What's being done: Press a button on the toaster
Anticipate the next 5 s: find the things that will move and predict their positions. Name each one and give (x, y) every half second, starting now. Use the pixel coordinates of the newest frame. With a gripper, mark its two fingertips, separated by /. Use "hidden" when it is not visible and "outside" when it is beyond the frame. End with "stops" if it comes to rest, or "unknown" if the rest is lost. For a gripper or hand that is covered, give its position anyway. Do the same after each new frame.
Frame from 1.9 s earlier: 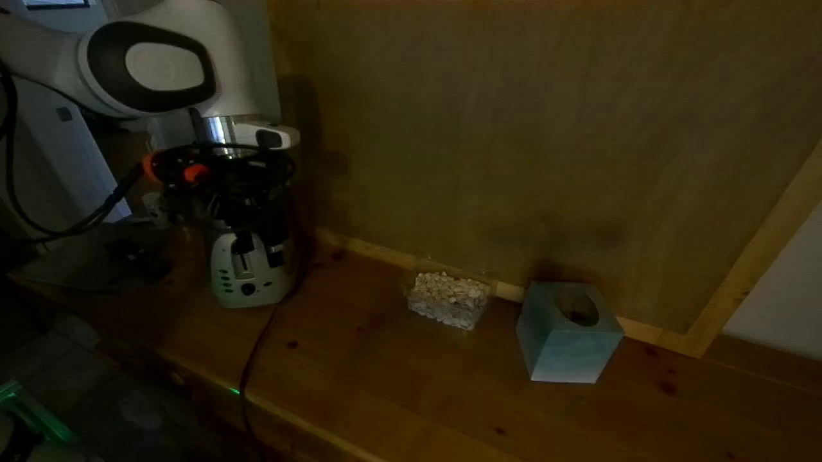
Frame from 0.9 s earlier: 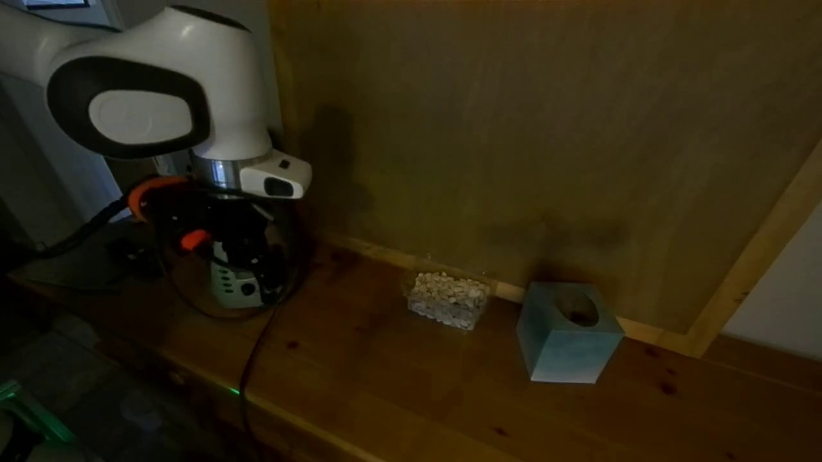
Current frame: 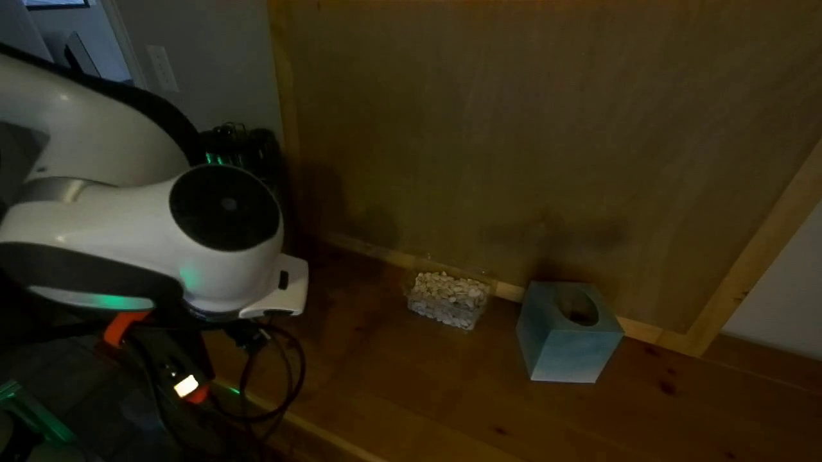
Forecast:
gripper: (240, 342)/(204, 300) (222, 334)/(181, 296) (219, 328)/(174, 294) (204, 298)/(159, 272) (193, 275)/(176, 263) (191, 272)/(191, 271) (193, 269)/(193, 269) (199, 276)/(199, 276) (205, 274)/(204, 274) (212, 273)/(212, 273) (216, 277)/(216, 276)

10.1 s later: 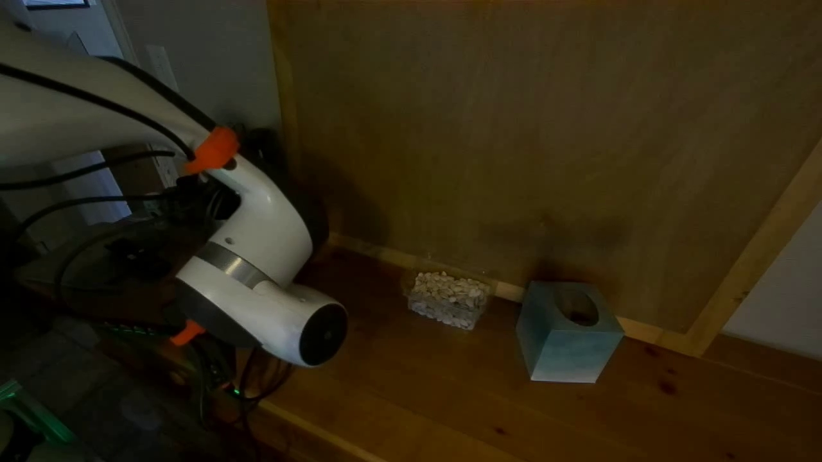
gripper: (213, 289)/(213, 289) (206, 285)/(205, 284) (200, 279)/(199, 279) (200, 277)/(199, 277) (204, 277)/(204, 277) (207, 279)/(207, 278) stops

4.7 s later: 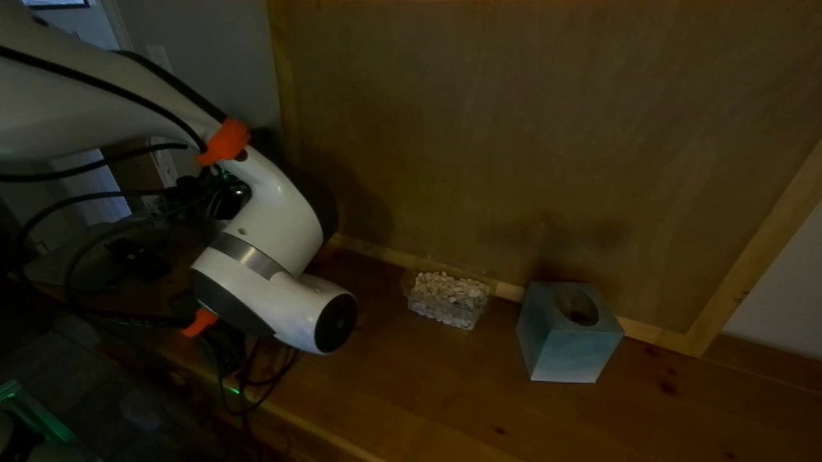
gripper: (213, 278)/(213, 277) (214, 278)/(213, 277) (214, 277)/(214, 277) (218, 276)/(218, 275) (219, 275)/(219, 275) (227, 280)/(227, 280) (252, 285)/(246, 277) (254, 291)/(229, 264) (249, 282)/(214, 249) (245, 246)/(204, 227) (243, 239)/(200, 223)

